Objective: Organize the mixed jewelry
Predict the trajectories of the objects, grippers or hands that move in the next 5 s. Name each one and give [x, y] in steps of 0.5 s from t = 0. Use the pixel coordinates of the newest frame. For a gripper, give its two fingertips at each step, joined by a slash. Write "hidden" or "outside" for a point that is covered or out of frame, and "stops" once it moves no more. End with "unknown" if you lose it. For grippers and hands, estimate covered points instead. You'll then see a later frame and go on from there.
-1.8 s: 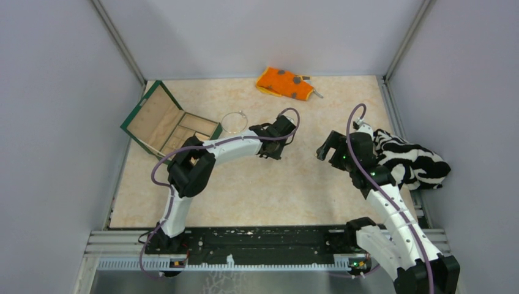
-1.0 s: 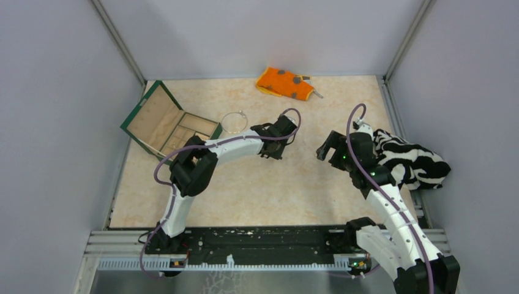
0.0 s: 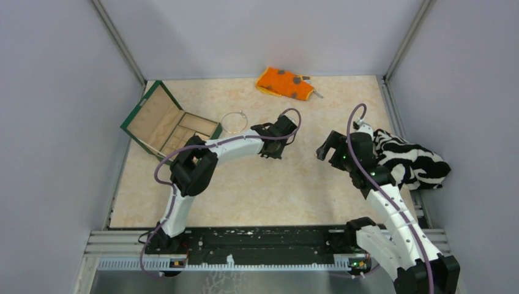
tiny earring: [281, 158] hidden hidden hidden [187, 135] stops
robot's left gripper: [274, 154]/[274, 154] [210, 123]/[210, 123] [187, 132]/[187, 132] [183, 133]/[190, 130] [251, 132]/[260, 133] [308, 149]/[316, 154] [313, 151]/[319, 155] stops
robot's right gripper: [318, 150]/[338, 159] [318, 150]/[338, 158] [315, 151]/[334, 159] [314, 149]/[334, 157] [323, 149]/[345, 157] [352, 150]/[371, 165] [350, 149]/[368, 165] [347, 151]/[365, 166] stops

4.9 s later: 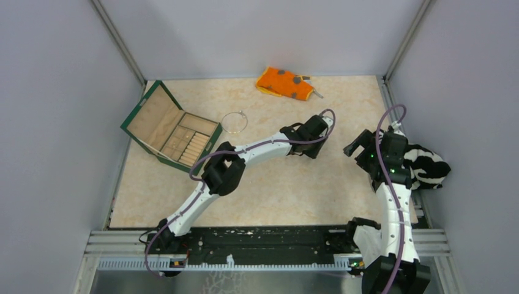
robot's left gripper: [312, 151]/[316, 154] [312, 153]/[314, 154] [312, 153]/[313, 154] [312, 153]/[315, 154] [314, 150]/[317, 152] [313, 152]/[316, 153] [314, 153]/[314, 153] [303, 146]/[303, 146] [205, 121]/[205, 121] [187, 129]/[187, 129] [186, 131]/[190, 130]

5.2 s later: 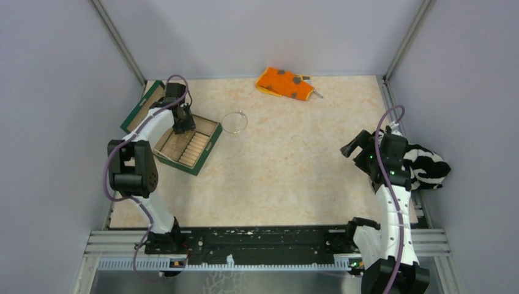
thin silver bangle: [234, 123] [234, 123] [234, 123] [239, 124] [298, 165] [305, 177] [305, 177] [304, 176] [304, 175] [301, 169] [295, 158]
robot's left gripper: [185, 131]/[192, 129] [236, 116]/[249, 116] [239, 113]/[251, 112] [248, 119]/[251, 119] [284, 169]/[292, 174] [268, 144]/[278, 147] [258, 148]/[268, 149] [257, 150]/[267, 152] [258, 151]/[268, 152] [258, 148]/[267, 148] [259, 154]/[269, 152]
robot's right gripper: [342, 149]/[360, 163] [342, 148]/[360, 162] [342, 149]/[360, 163] [343, 151]/[360, 165] [344, 153]/[362, 167] [310, 173]/[328, 182] [311, 183]/[321, 193] [308, 185]/[313, 191] [310, 187]/[311, 189] [310, 179]/[312, 181] [305, 169]/[307, 170]

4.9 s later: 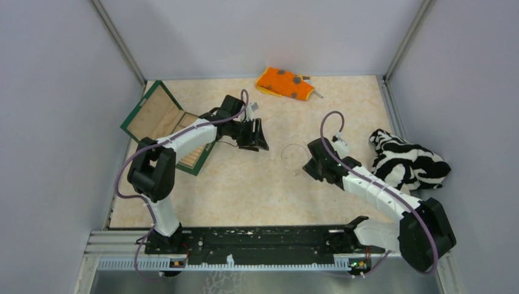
thin silver bangle: [296, 158] [292, 158] [290, 156] [275, 139] [218, 120] [163, 105] [160, 105] [161, 108] [163, 112] stops
robot's left gripper: [259, 150]/[268, 148] [269, 160]/[279, 158] [277, 160]/[283, 158] [271, 149]/[271, 149] [197, 108]/[197, 108] [161, 108]/[161, 108] [160, 111]/[160, 111] [157, 113]/[157, 113] [158, 113]/[159, 113] [157, 113]/[157, 113] [152, 120]/[158, 117]
robot's right gripper: [305, 168]/[307, 169] [302, 168]/[304, 169] [299, 167]/[301, 169] [288, 155]/[303, 167] [288, 144]/[306, 154] [284, 149]/[303, 157] stops

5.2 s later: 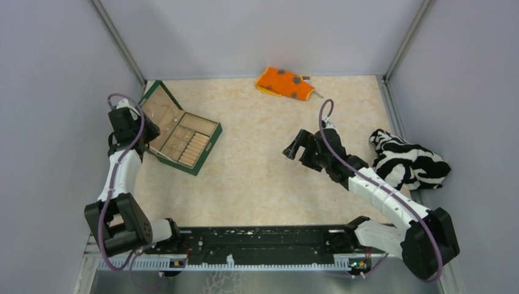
thin silver bangle: [163, 116] [163, 116] [162, 115] [162, 115] [161, 114] [162, 113] [161, 112] [159, 106] [157, 106] [157, 111] [158, 113]
robot's left gripper: [152, 131]/[158, 127] [154, 134]/[159, 130] [161, 130]/[165, 126] [161, 131]/[166, 126] [159, 128]/[163, 124] [164, 126]/[164, 126] [160, 124]/[160, 124] [152, 116]/[152, 116] [153, 116]/[153, 116] [148, 123]/[148, 123] [151, 124]/[151, 124]

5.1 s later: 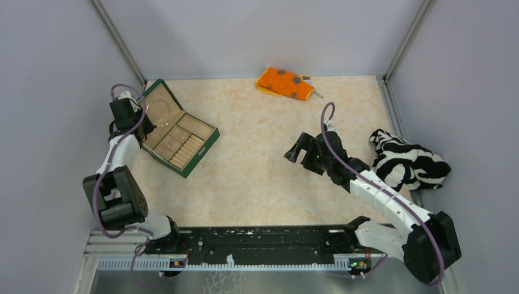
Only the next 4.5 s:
green jewelry box: [167, 129] [167, 129] [167, 129] [167, 129] [168, 129] [179, 136] [184, 142] stops
robot's left gripper: [150, 124]/[150, 124] [145, 127]/[151, 124] [134, 105]/[143, 100] [130, 99]/[140, 93] [125, 107]/[134, 100] [155, 138]/[161, 132] [183, 126]/[191, 123] [190, 135]/[199, 133] [166, 91]/[179, 88] [183, 143]/[194, 140]
robot's right gripper: [286, 155]/[304, 163] [286, 155]/[304, 163] [285, 154]/[303, 163] [290, 158]/[299, 162] [292, 160]/[297, 162] [292, 160]/[298, 162] [291, 161]/[296, 164] [291, 161]/[296, 163] [295, 144]/[303, 147] [296, 151]/[304, 153]

